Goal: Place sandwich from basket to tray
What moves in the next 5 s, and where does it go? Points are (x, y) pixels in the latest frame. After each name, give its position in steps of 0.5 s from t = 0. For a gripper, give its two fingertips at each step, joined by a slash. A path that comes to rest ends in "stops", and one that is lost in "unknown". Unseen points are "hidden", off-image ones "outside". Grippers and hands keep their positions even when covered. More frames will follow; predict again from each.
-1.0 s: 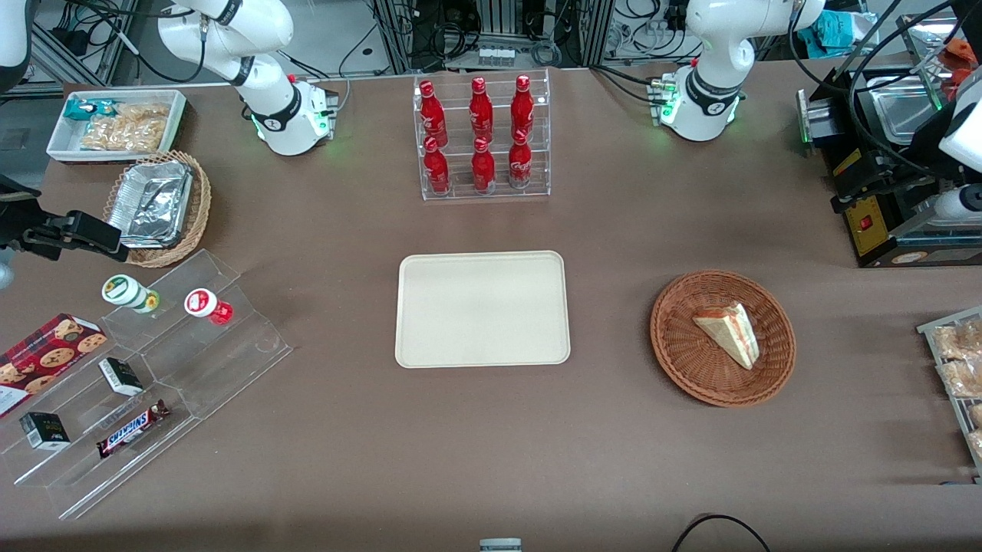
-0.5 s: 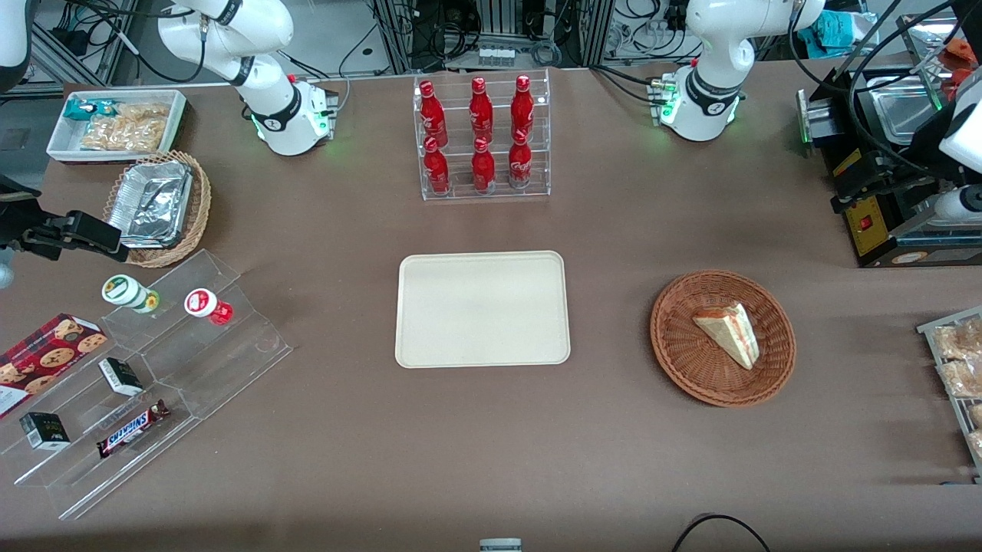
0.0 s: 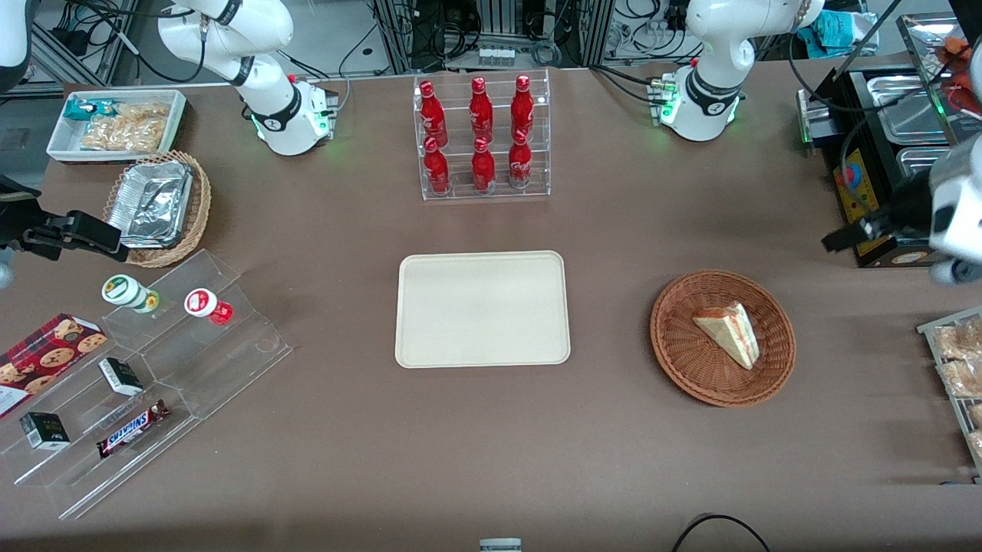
triangular sandwich: (730, 331) (730, 331) (730, 331) (731, 331) (729, 331) (693, 335) (584, 324) (511, 312) (494, 307) hidden (493, 307)
gripper: (827, 245)/(878, 222) (776, 315)/(811, 284) (740, 339)/(769, 307) (724, 332)/(752, 302) (725, 328)/(742, 310) (696, 326)/(705, 319) (565, 296)/(576, 293) (501, 290)/(512, 288) (488, 294)/(501, 292) (478, 305)/(519, 298) (579, 310)/(630, 302)

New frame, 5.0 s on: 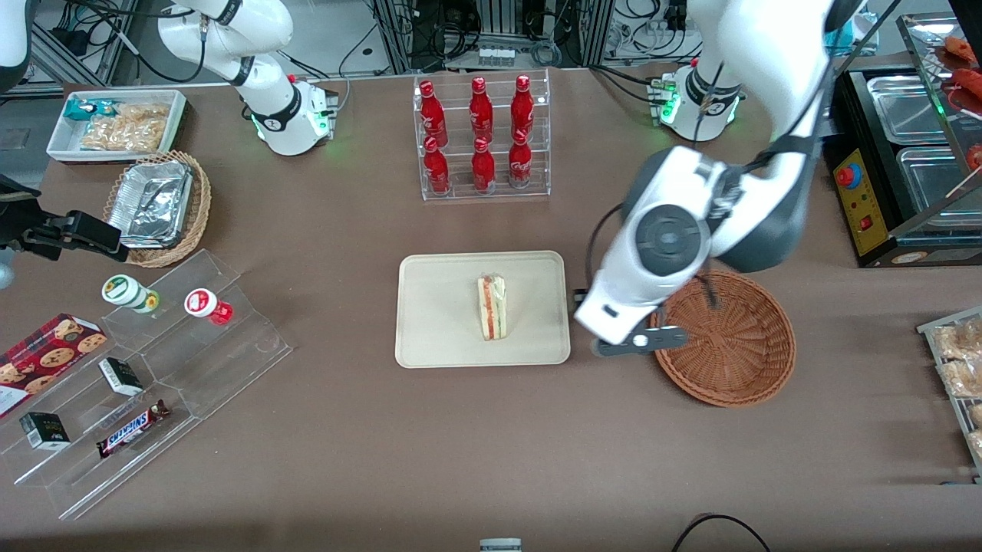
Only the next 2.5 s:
gripper: (586, 309)/(637, 302) (709, 265)/(765, 259) (771, 242)/(831, 233) (786, 242)/(848, 234) (794, 219)/(858, 211) (795, 206)/(858, 197)

